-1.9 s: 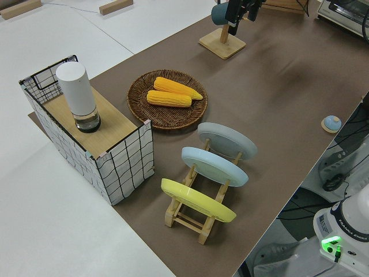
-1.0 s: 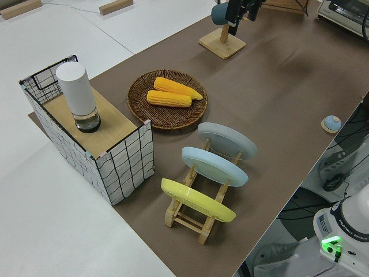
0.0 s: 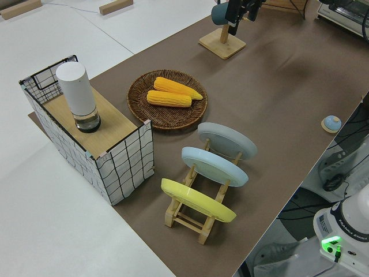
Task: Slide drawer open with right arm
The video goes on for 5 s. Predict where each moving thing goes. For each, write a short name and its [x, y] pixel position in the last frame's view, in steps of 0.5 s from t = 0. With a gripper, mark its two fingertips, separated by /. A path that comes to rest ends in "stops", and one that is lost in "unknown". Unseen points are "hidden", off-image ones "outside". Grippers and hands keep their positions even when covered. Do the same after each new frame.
right gripper: outside outside outside outside outside [296, 3]/[298, 1] [297, 3]/[298, 0] [298, 4]/[300, 0] [300, 9]/[302, 1] [302, 14]/[305, 1] outside

